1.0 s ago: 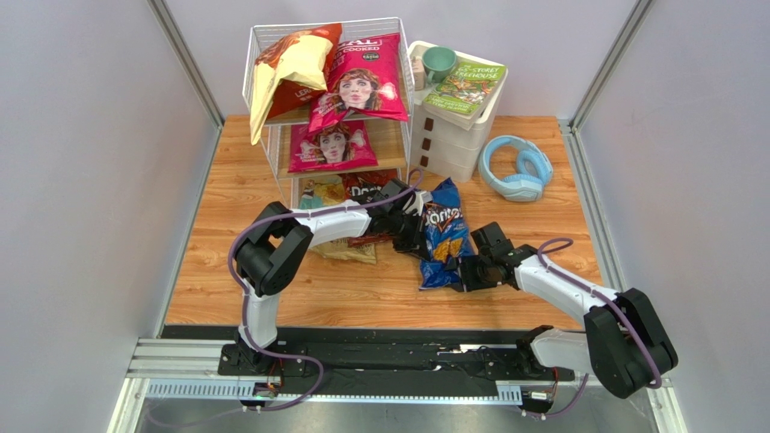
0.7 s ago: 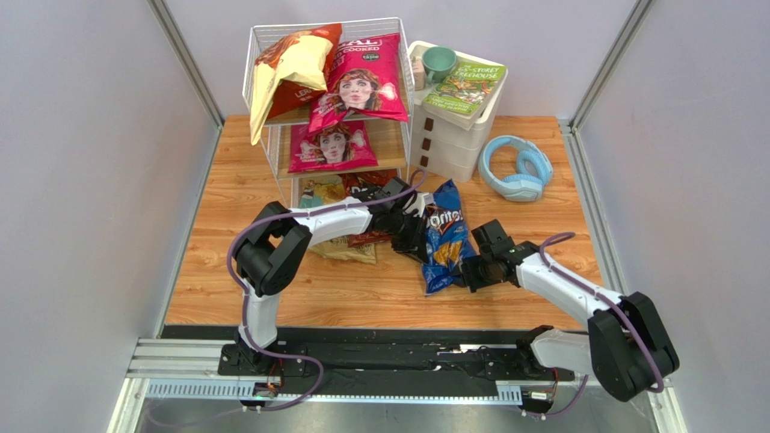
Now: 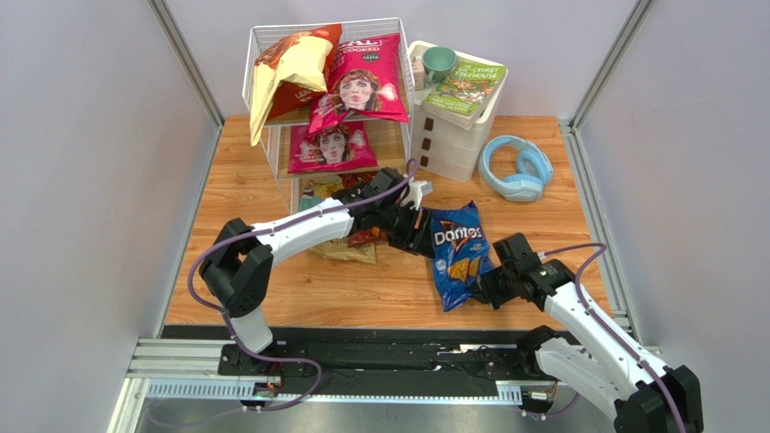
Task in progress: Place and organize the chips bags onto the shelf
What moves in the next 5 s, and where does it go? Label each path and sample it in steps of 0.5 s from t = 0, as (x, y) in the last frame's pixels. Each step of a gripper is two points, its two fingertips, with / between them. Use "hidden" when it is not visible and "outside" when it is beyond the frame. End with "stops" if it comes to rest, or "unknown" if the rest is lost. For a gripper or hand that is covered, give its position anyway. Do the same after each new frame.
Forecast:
blue Doritos bag: (460, 254) (456, 256) (460, 257) (465, 265) (464, 267) (460, 264) (466, 256) (444, 233) (427, 224) (398, 204) (361, 190)
left gripper: (431, 257)/(436, 249) (424, 276)/(441, 273) (445, 275)/(450, 269) (452, 280)/(457, 274) (449, 281)/(454, 276) (441, 283)/(446, 278) (427, 269)/(433, 265) (378, 269)/(385, 265) (342, 268)/(348, 262) (318, 271)/(324, 265) (314, 275)/(320, 269)
right gripper: (468, 284)/(473, 296) (463, 285)/(468, 297) (464, 284)/(469, 298) (459, 283)/(466, 317) (454, 285)/(464, 320) (457, 287)/(464, 304) (461, 276)/(468, 288) (449, 259)/(456, 267) (439, 253)/(449, 261) (417, 231)/(427, 238) (382, 215)/(390, 223)

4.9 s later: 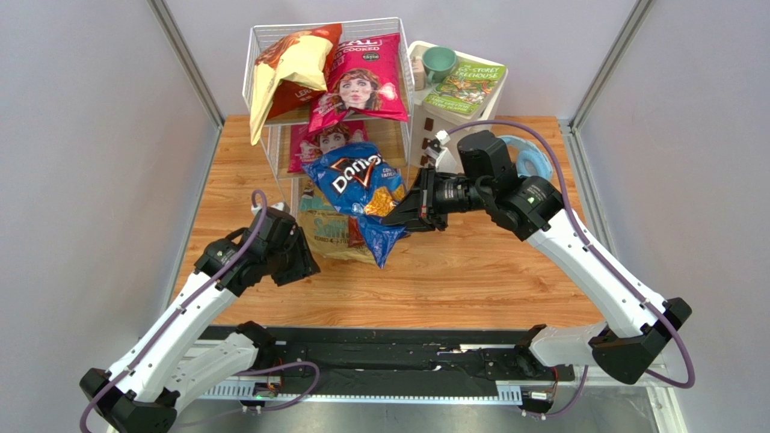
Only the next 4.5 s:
blue Doritos bag: (360, 195) (371, 164) (372, 150) (372, 138) (368, 128) (370, 128) (372, 131) stops
left gripper: (314, 275)/(320, 269) (313, 276)/(319, 270) (313, 278)/(319, 272) (314, 278)/(320, 272) (315, 278)/(322, 272) (315, 277)/(322, 271) (311, 277)/(322, 270) (295, 278)/(318, 267) (278, 275)/(303, 258) (271, 277)/(294, 255)
right gripper: (383, 220)/(391, 227) (376, 188)/(383, 195) (368, 171)/(375, 179) (363, 158)/(370, 167) (355, 148)/(363, 158) (353, 145)/(366, 162) (362, 153)/(377, 172) (389, 172)/(405, 192) (456, 184)/(471, 206) (476, 186)/(491, 210)

